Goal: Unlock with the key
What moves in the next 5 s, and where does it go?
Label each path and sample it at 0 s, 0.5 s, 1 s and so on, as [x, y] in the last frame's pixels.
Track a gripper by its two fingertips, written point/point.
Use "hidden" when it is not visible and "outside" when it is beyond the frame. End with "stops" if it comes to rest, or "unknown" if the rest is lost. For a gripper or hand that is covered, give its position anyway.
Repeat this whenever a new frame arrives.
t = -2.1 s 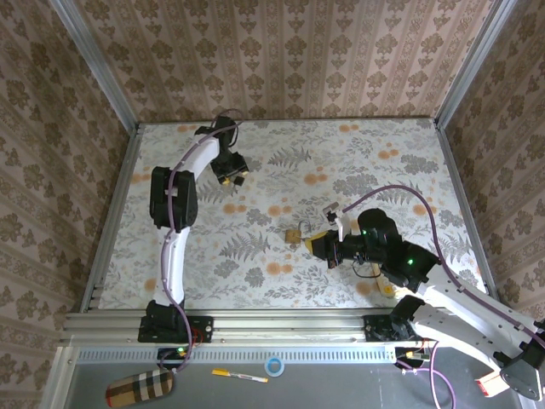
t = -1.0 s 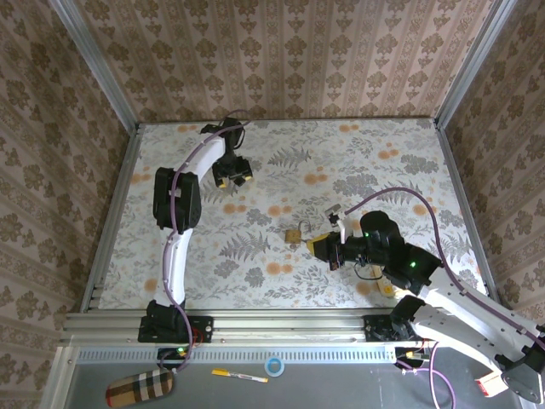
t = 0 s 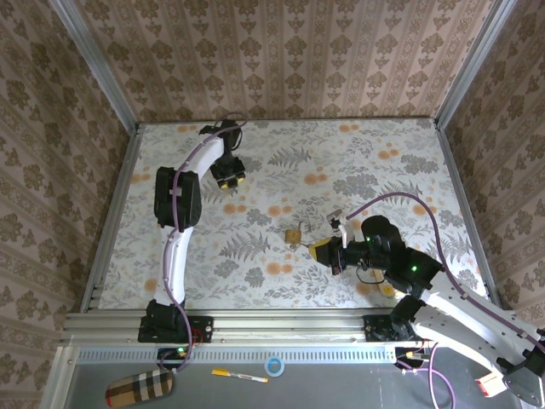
small black padlock: [232, 181] [237, 194] [241, 207] [243, 219] [240, 228] [237, 233] stops
small silver key: [307, 246] [296, 241] [285, 236] [273, 232] [259, 229] [253, 228] [251, 230] stops
robot's left gripper: [227, 187]/[238, 182] [229, 187]/[236, 183] [246, 208]/[249, 202] [251, 222]/[252, 215] [242, 223]/[242, 216] [240, 230]/[240, 223] stops
robot's right gripper: [311, 249]/[311, 248] [310, 249]/[310, 248] [295, 238]/[295, 237] [275, 234]/[276, 233] [261, 233]/[262, 233] [256, 230]/[257, 230] [254, 233]/[255, 233] stops

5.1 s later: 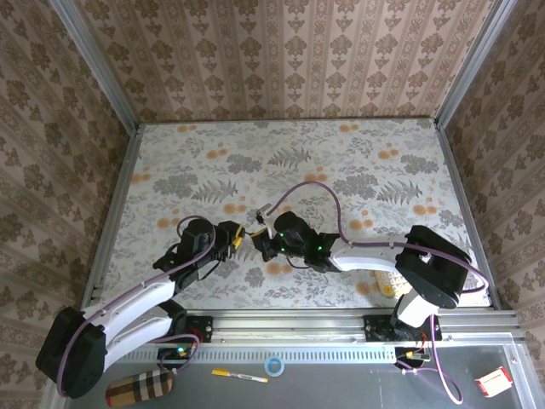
small black padlock: [238, 235] [238, 236] [240, 232] [242, 230] [243, 229] [244, 229] [245, 229] [246, 230] [246, 231] [246, 230] [250, 233]
robot's left gripper: [239, 234]/[240, 227] [240, 234]/[241, 228] [242, 232]/[243, 225] [243, 226]/[244, 219] [243, 228]/[244, 221] [246, 226]/[247, 219] [249, 226]/[249, 220] [248, 229]/[250, 223] [249, 229]/[251, 223] [248, 227]/[250, 220] [252, 235]/[255, 229]

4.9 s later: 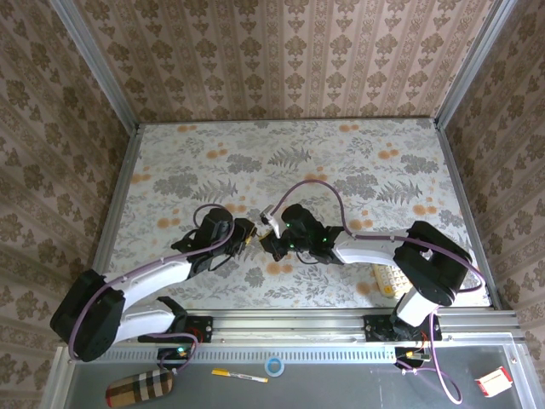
small black padlock: [250, 233] [253, 230] [256, 228] [234, 239] hidden hidden hidden hidden hidden hidden hidden
small silver key: [259, 237] [261, 239] [264, 231] [262, 231] [260, 251] [261, 251] [262, 251] [263, 251] [263, 252] [262, 253] [260, 236]
robot's left gripper: [252, 233]/[254, 227] [259, 229]/[262, 224] [261, 226]/[264, 220] [234, 240]/[239, 236] [220, 244]/[227, 242] [223, 233]/[244, 225] [256, 236]/[266, 234] [260, 240]/[268, 241] [263, 242]/[267, 243] [266, 241]/[266, 241] [251, 203]/[251, 203]
robot's right gripper: [260, 241]/[260, 240] [262, 241]/[263, 241] [264, 232]/[264, 232] [263, 234]/[264, 233] [261, 253]/[261, 252] [267, 259]/[267, 259] [265, 254]/[265, 253] [264, 254]/[265, 253] [264, 256]/[265, 256] [264, 256]/[265, 255] [262, 219]/[270, 210]

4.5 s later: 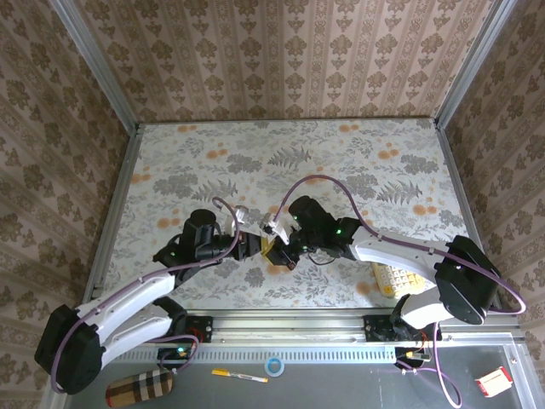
small silver key: [262, 253] [260, 236] [258, 219] [256, 208] [254, 205] [255, 210] [258, 220] [261, 230] [261, 234] [260, 234] [258, 229]
robot's left gripper: [266, 241]/[266, 241] [251, 203]/[251, 204] [254, 198]/[254, 198] [249, 193]/[249, 193] [248, 191]/[248, 192] [249, 191]/[249, 191] [218, 204]/[227, 204] [250, 222]/[257, 220] [258, 228]/[263, 228] [261, 225]/[261, 226] [257, 217]/[258, 217]
robot's right gripper: [264, 257]/[265, 255] [262, 220]/[270, 211] [261, 206]/[266, 198] [254, 208]/[255, 202] [252, 208]/[251, 204] [250, 205]/[250, 205] [259, 219]/[259, 218] [267, 237]/[267, 237] [264, 239]/[265, 239] [264, 239]/[264, 239] [257, 233]/[261, 226]

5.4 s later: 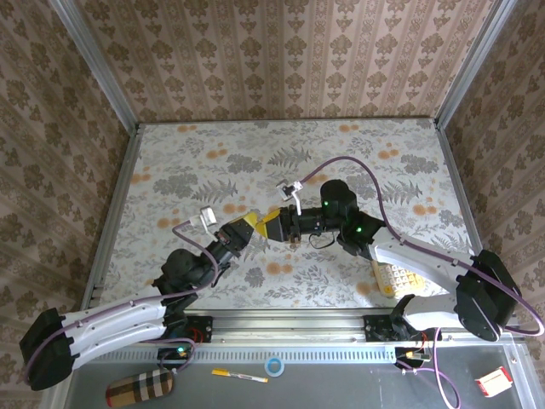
small silver key: [256, 225] [256, 223] [257, 224] [267, 228] [279, 234] [286, 243] [291, 255] [292, 257] [285, 256] [267, 240] [252, 232]
robot's left gripper: [255, 214]/[255, 214] [255, 214]/[255, 214] [256, 215]/[256, 215] [245, 223]/[250, 222] [207, 242]/[230, 231] [216, 250]/[235, 244] [223, 249]/[241, 243] [225, 250]/[237, 246] [229, 249]/[235, 245] [245, 233]/[246, 226] [239, 234]/[239, 228]
robot's right gripper: [257, 228]/[259, 224] [258, 225]/[259, 224] [260, 225]/[260, 224] [268, 228]/[268, 228] [283, 235]/[284, 235] [290, 248]/[290, 248] [294, 255]/[295, 255] [296, 258]/[297, 258] [290, 258]/[290, 258] [269, 237]/[270, 237] [255, 232]/[255, 232]

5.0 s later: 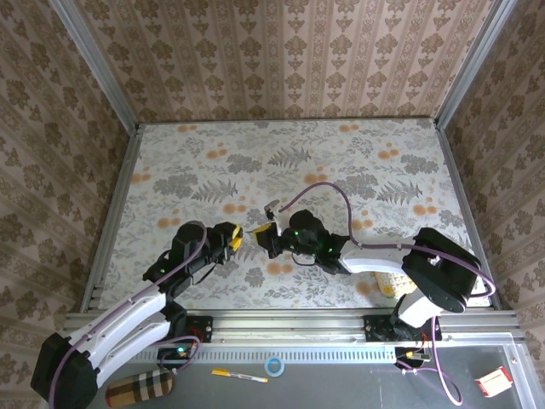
small black padlock: [234, 238] [235, 238] [235, 238] [236, 238] [234, 235] [233, 233] [240, 228] [242, 226] [245, 222] [244, 218] [251, 222]
small silver key: [252, 232] [249, 233] [247, 233] [246, 233] [244, 231] [244, 228] [248, 222] [249, 221] [253, 216] [252, 214] [260, 219]
robot's left gripper: [239, 234]/[239, 227] [239, 235]/[239, 228] [239, 236]/[239, 229] [239, 237]/[239, 230] [237, 233]/[237, 227] [237, 230]/[236, 223] [242, 225]/[242, 219] [244, 221]/[243, 215] [249, 218]/[248, 212] [247, 215]/[248, 209] [257, 221]/[258, 215]
robot's right gripper: [255, 232]/[255, 232] [252, 233]/[252, 233] [251, 234]/[251, 233] [249, 236]/[249, 235] [246, 233]/[247, 232] [245, 230]/[245, 230] [248, 226]/[249, 225] [249, 221]/[249, 221] [252, 220]/[253, 219] [251, 217]/[251, 217] [260, 225]/[261, 225]

